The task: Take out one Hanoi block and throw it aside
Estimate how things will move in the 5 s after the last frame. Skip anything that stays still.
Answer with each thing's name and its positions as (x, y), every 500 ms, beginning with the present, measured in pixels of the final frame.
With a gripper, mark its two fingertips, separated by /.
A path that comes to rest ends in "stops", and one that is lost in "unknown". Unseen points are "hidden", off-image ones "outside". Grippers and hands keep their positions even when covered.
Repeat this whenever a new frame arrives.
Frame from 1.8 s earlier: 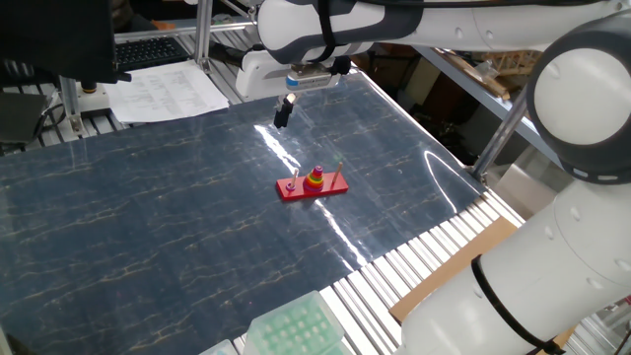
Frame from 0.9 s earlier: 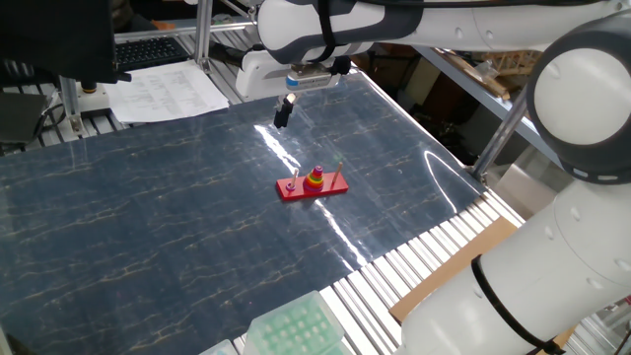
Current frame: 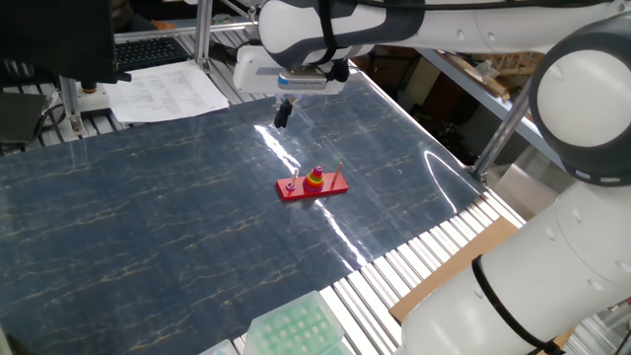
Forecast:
robot gripper: (277, 126)/(282, 126) (273, 121)/(279, 122) (272, 117)/(278, 118) (271, 112)/(277, 113) (271, 109)/(276, 110) (271, 109)/(276, 110) (275, 112)/(280, 113) (281, 117)/(286, 118) (287, 121)/(292, 122) (294, 125)/(299, 126) (300, 129)/(305, 130)

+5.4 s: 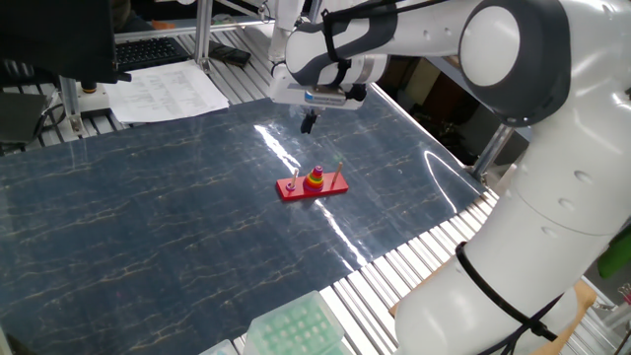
robot gripper: (303, 132)/(308, 133) (303, 133)/(308, 134) (303, 133)/(308, 134) (304, 134)/(309, 135) (311, 140)/(315, 141) (316, 146)/(321, 147) (320, 153)/(325, 154) (320, 160)/(325, 161) (319, 164)/(324, 165) stops

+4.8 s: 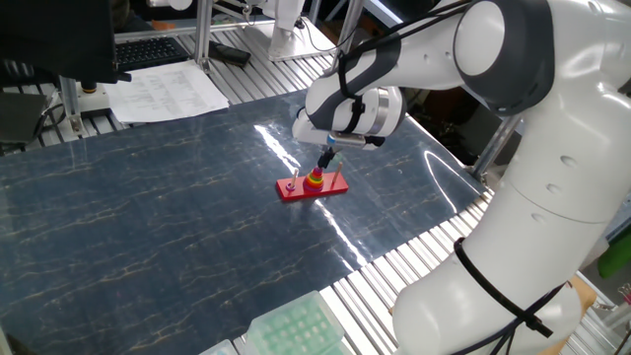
robot gripper: (319, 167)/(324, 168) (319, 168)/(324, 169) (319, 168)/(324, 169) (319, 168)/(324, 169) (311, 166)/(332, 169) (304, 166)/(339, 170) (304, 166)/(340, 171) (303, 167)/(339, 172) (303, 168)/(339, 172) (303, 169)/(339, 173) (310, 169)/(332, 172)

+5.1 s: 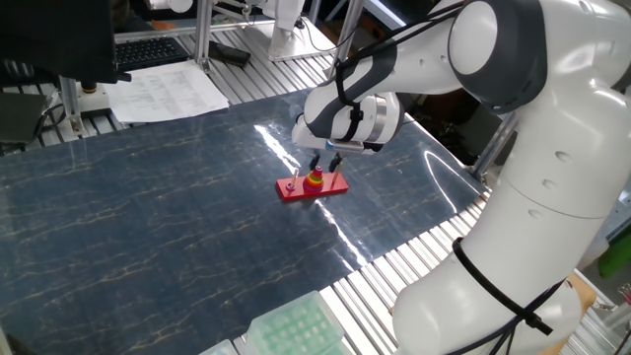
small magenta ring: (317, 170) (321, 170) (321, 169) (321, 167) (319, 165) (313, 165) (260, 224) (209, 280) (218, 257) (222, 249) (222, 249)
robot gripper: (312, 170)/(330, 172) (317, 170)/(325, 172) (317, 169)/(325, 171) (316, 166)/(325, 168) (315, 163)/(323, 165) (310, 162)/(317, 163) (308, 161)/(314, 162) stops

